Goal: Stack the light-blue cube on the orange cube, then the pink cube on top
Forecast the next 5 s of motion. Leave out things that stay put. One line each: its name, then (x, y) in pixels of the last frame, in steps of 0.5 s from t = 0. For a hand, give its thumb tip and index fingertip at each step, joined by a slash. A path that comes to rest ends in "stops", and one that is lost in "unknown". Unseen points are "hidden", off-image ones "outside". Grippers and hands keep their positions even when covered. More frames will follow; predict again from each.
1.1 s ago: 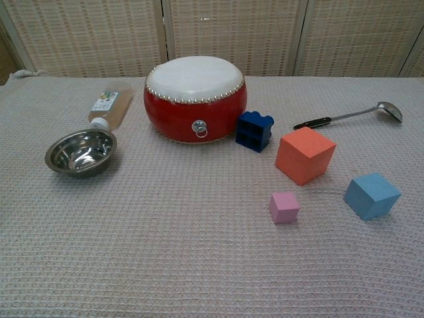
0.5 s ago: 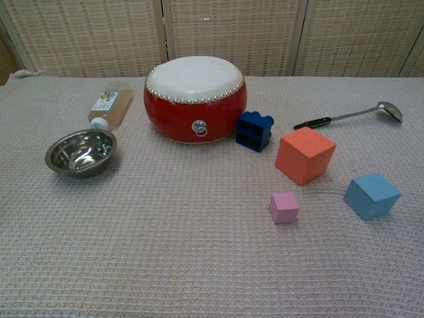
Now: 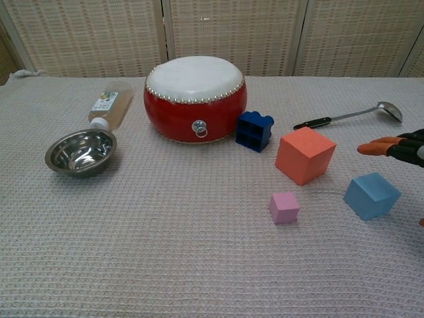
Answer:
light-blue cube: (372, 196) (372, 196) (377, 189) (378, 163) (335, 118) (307, 125) (315, 128) (311, 129) (315, 129) stops
robot hand: (420, 223)/(358, 150) (391, 219)/(343, 166) (388, 209)/(353, 176) (386, 179)/(356, 150) (343, 132)/(316, 106) (316, 137)/(291, 113) (324, 140)/(299, 117) (319, 140)/(294, 117) (321, 137)/(287, 108) (334, 138)/(284, 93) (340, 178)/(269, 123)

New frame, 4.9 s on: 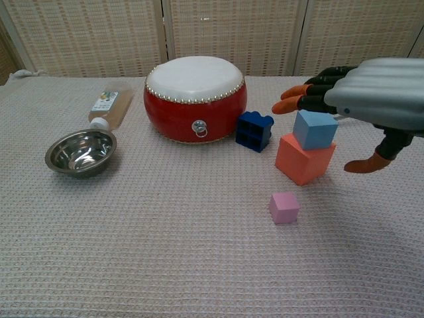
pink cube: (284, 207) (284, 207) (284, 207) (288, 213) (288, 184) (287, 112) (310, 87) (331, 100) (327, 104) (322, 105) (323, 108)
robot hand: (345, 168)/(273, 110) (318, 219)/(253, 175) (307, 221)/(268, 192) (300, 221)/(275, 201) (298, 192)/(276, 173) (295, 118)/(277, 98) (318, 91)/(300, 75) (340, 103)/(322, 88) (336, 107)/(318, 92) (331, 109)/(313, 93) (333, 105)/(301, 83)

